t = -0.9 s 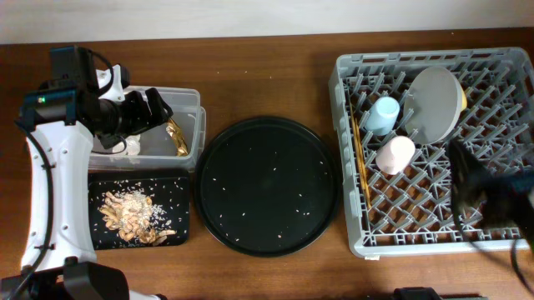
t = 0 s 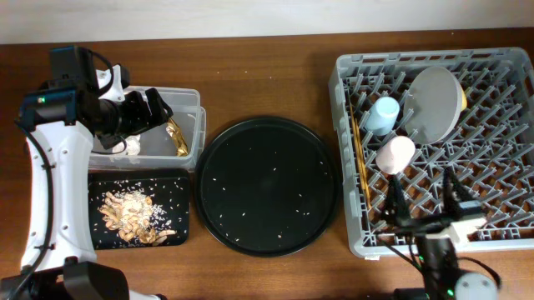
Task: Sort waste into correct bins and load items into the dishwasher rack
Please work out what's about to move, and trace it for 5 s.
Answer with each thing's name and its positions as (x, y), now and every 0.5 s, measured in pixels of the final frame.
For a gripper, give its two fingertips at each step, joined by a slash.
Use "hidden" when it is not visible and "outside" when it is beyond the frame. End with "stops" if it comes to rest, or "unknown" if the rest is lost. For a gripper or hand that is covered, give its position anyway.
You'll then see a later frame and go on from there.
robot's left gripper: (135, 130)/(172, 112) (135, 131)/(172, 113) (135, 131)/(172, 113) (135, 131)/(172, 113) (124, 144)/(168, 128) (122, 212)/(168, 199) (136, 192)/(178, 187) (139, 192)/(182, 189) (135, 191)/(181, 191) stops
robot's right gripper: (391, 175)/(441, 167) (370, 183)/(411, 179) stops

